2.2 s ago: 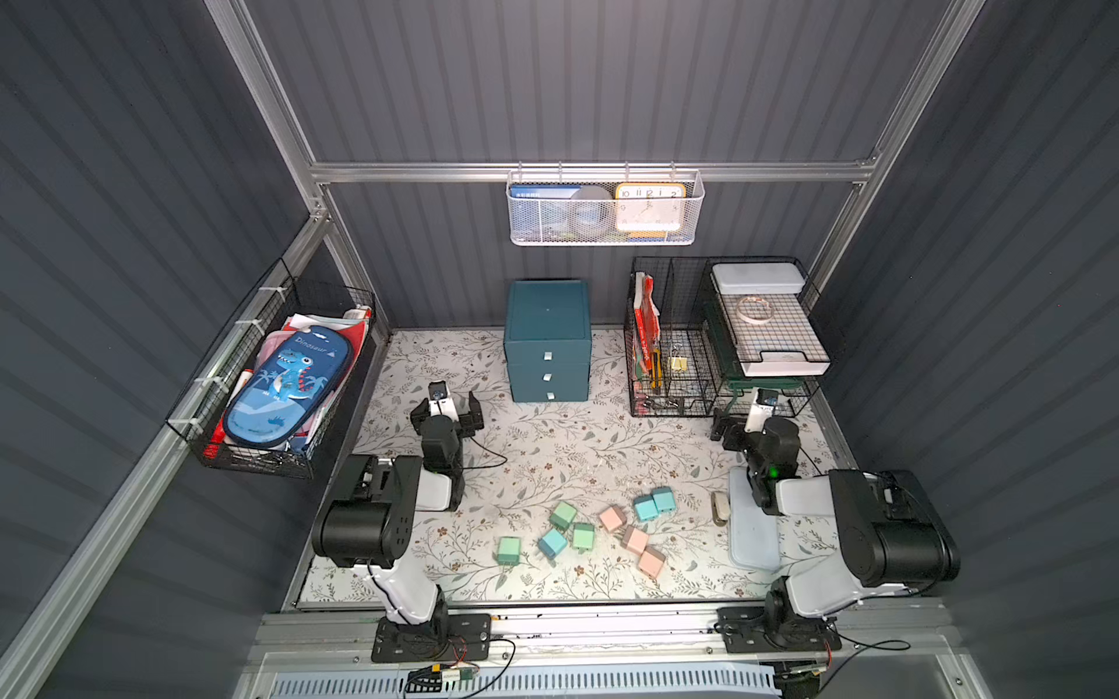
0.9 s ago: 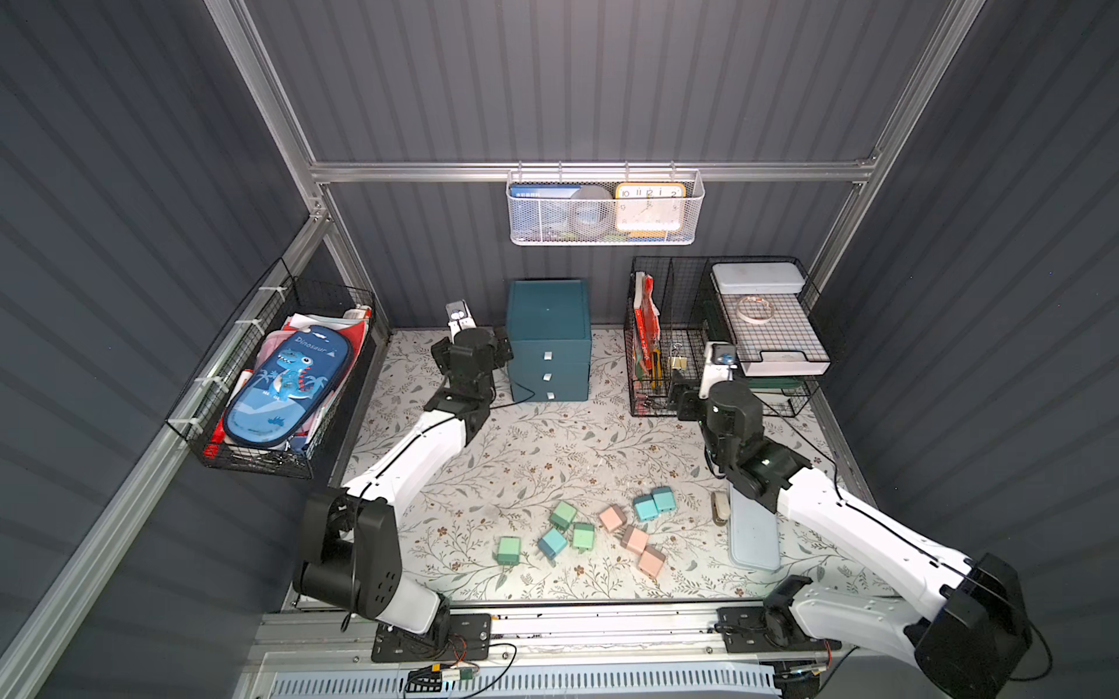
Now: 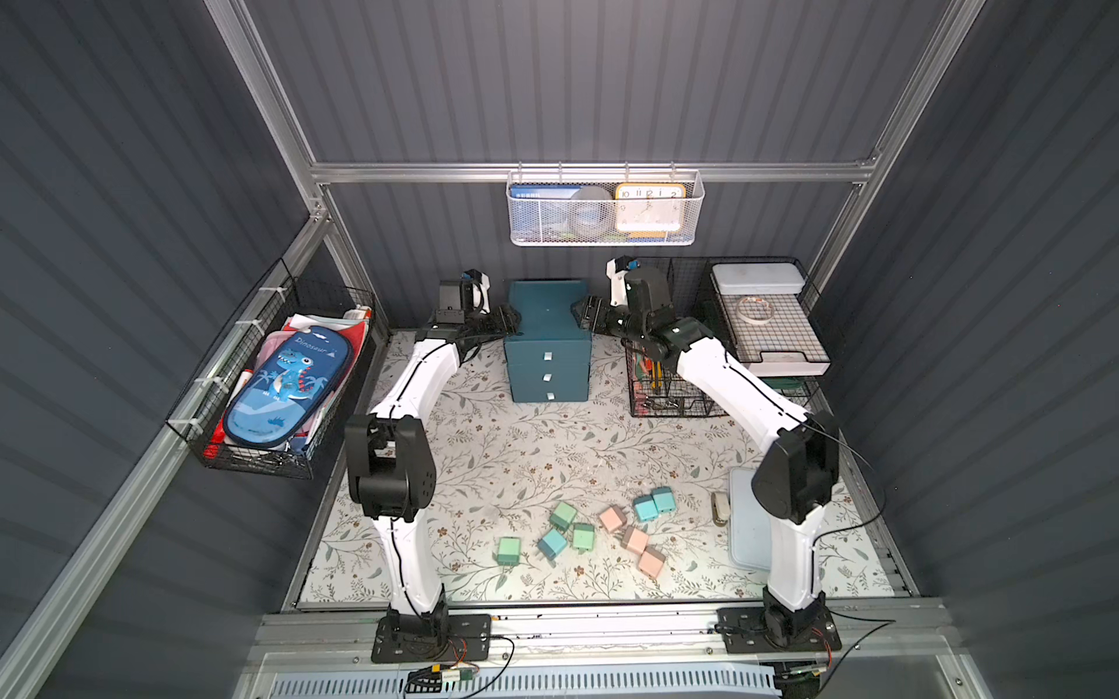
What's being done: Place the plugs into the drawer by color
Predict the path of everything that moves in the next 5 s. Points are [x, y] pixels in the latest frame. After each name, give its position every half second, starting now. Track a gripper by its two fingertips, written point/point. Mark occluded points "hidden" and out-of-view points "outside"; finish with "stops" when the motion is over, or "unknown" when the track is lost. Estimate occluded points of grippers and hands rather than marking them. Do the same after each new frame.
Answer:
teal drawer with white tab: [547, 329] [556, 330] [557, 336] [546, 341] [546, 341] [547, 342] [556, 348] [564, 357] [570, 379] [573, 388] [573, 388]
left gripper: [518, 315]/[516, 327] [526, 336]/[525, 348] [543, 356]/[537, 374] [532, 354]/[524, 373] [519, 345]/[513, 363] [525, 348]/[518, 366] [527, 343]/[520, 360] [528, 338]/[521, 354] stops
right gripper: [579, 320]/[575, 308] [584, 325]/[581, 315] [586, 320]/[580, 310] [592, 329]/[586, 318] [607, 346]/[604, 332] [581, 374]/[586, 363] [581, 377]/[585, 370] [581, 385]/[585, 381] [584, 412]/[587, 409] [586, 421]/[589, 416] [607, 376]/[617, 360]

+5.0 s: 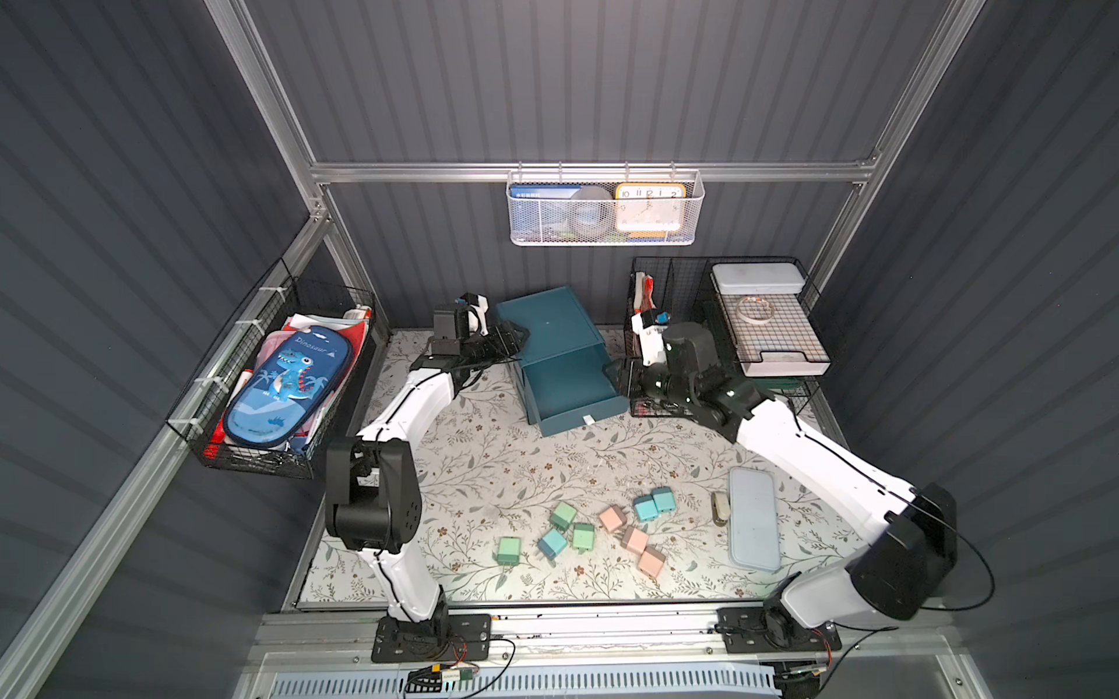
right gripper: [607, 376]/[617, 360] [628, 377]/[638, 361] [621, 434]/[636, 419] [595, 520]/[608, 500] [574, 555]/[581, 530] [563, 556]/[568, 532] [564, 552]/[570, 527] [568, 549]/[573, 523] [571, 546]/[575, 523] [575, 540]/[578, 517] [588, 488]/[591, 464]

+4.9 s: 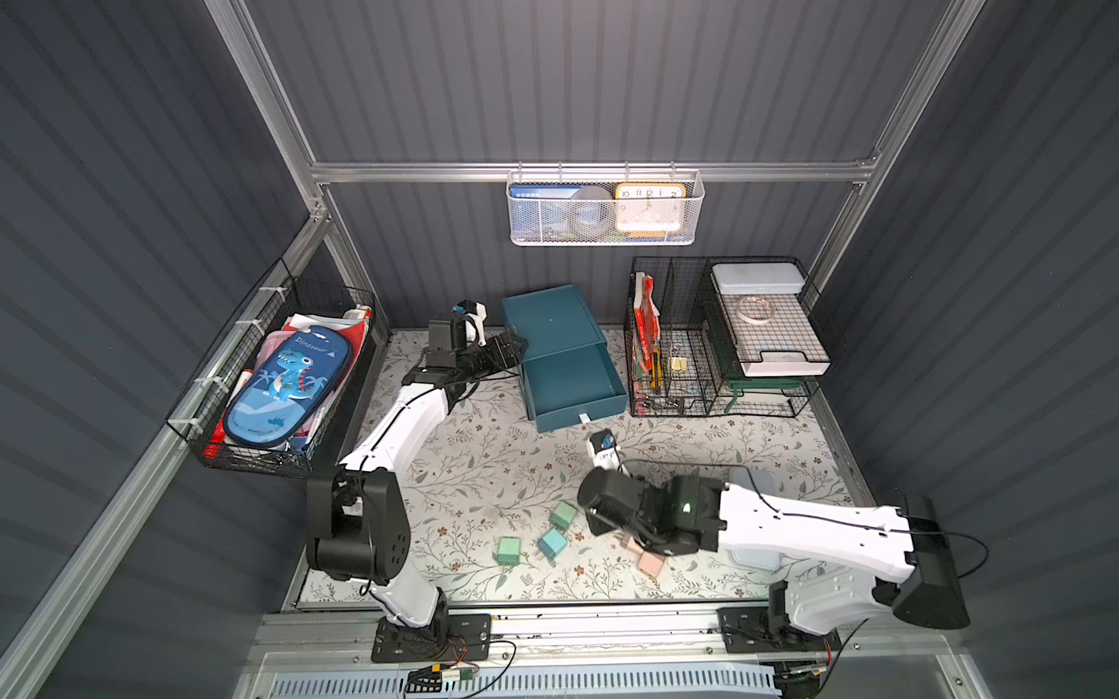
right gripper: [587, 519]/[591, 495] [591, 395]/[591, 369] [589, 390]/[589, 366] [588, 392]/[587, 367] [590, 392]/[587, 364] [595, 394]/[589, 365] [594, 410]/[586, 381] [576, 438]/[569, 408] [565, 458]/[559, 428] [566, 496]/[557, 467] [563, 542]/[552, 515]

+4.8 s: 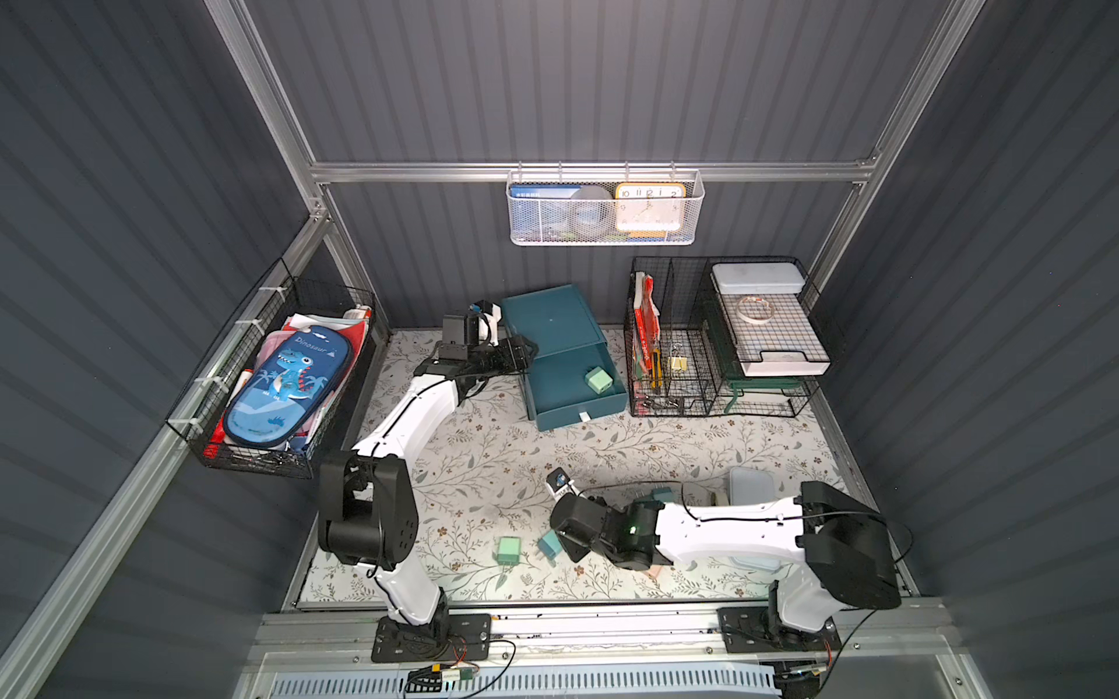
green cube plug: hidden hidden [566, 510] [567, 510] [568, 509] [569, 506] [564, 456] hidden hidden [558, 395] [558, 395]
right gripper: [565, 545]/[554, 517] [559, 538]/[549, 512] [576, 534]/[568, 506] [576, 528]/[574, 502] [567, 522]/[572, 499] [566, 518]/[573, 496] [559, 469]/[570, 446] [556, 407]/[566, 384] [553, 401]/[559, 377] [553, 390]/[556, 362] [549, 485]/[549, 458]

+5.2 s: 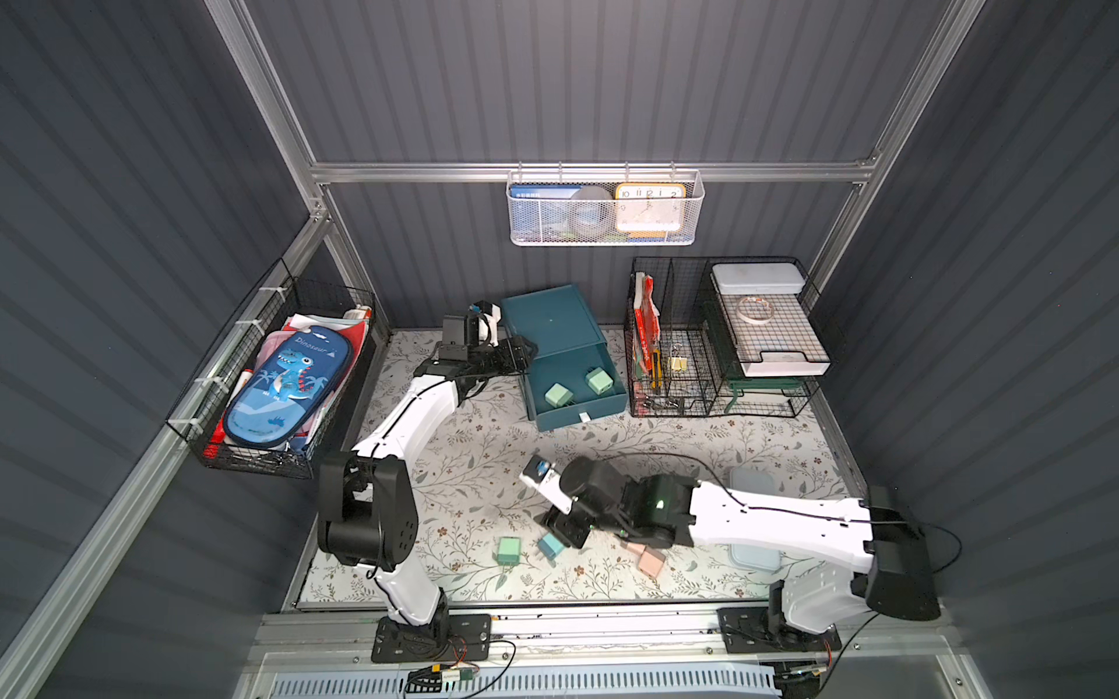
green cube plug: [507, 550] [507, 550] [507, 543] [507, 530] hidden hidden hidden [549, 358] hidden hidden [542, 383]
right gripper: [547, 533]/[546, 509] [518, 571]/[515, 543] [513, 567]/[508, 538] [515, 553]/[510, 525] [499, 548]/[498, 518] [499, 543]/[498, 517] [511, 505]/[511, 481] [545, 377]/[550, 352] [536, 393]/[542, 367] [555, 396]/[559, 369] [581, 412]/[582, 392]

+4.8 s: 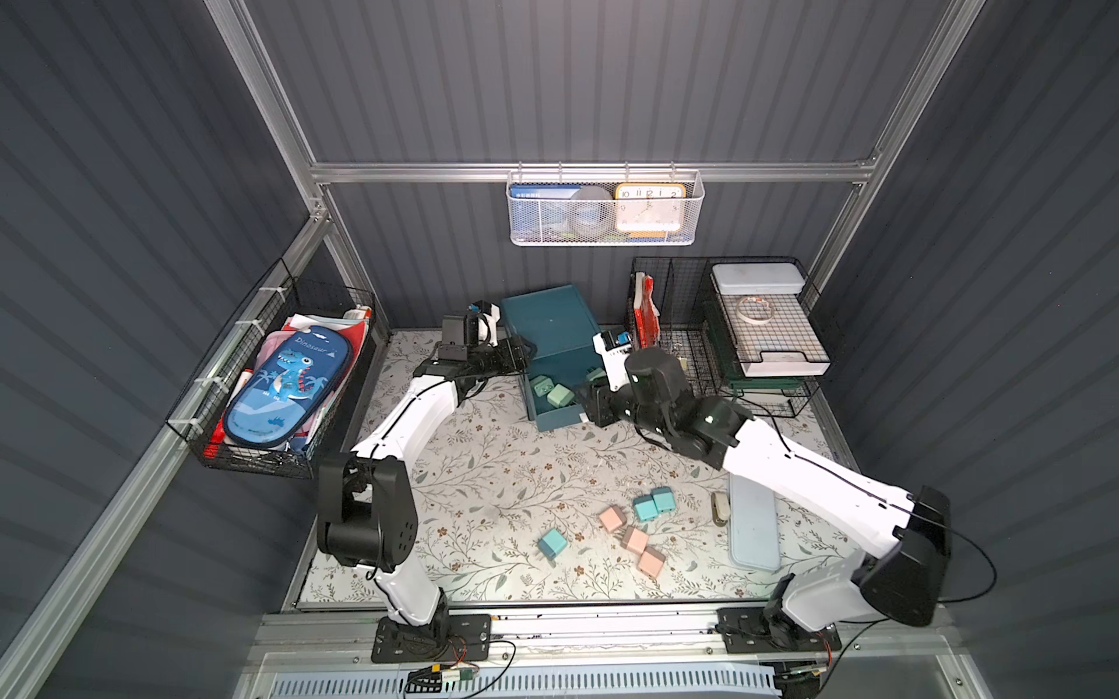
teal drawer with white tab: [575, 384] [572, 377] [567, 364] [561, 345] [554, 332] stops
green cube plug: [559, 395] [558, 388] [555, 376] [551, 363] hidden hidden hidden hidden hidden hidden hidden
right gripper: [584, 411]/[584, 388] [575, 413]/[579, 399] [566, 403]/[572, 395] [557, 380]/[564, 373] [553, 367]/[559, 360] [551, 365]/[558, 358] [568, 372]/[572, 356] [566, 386]/[569, 371] [563, 387]/[567, 376] [566, 383]/[568, 377] [574, 398]/[575, 393]

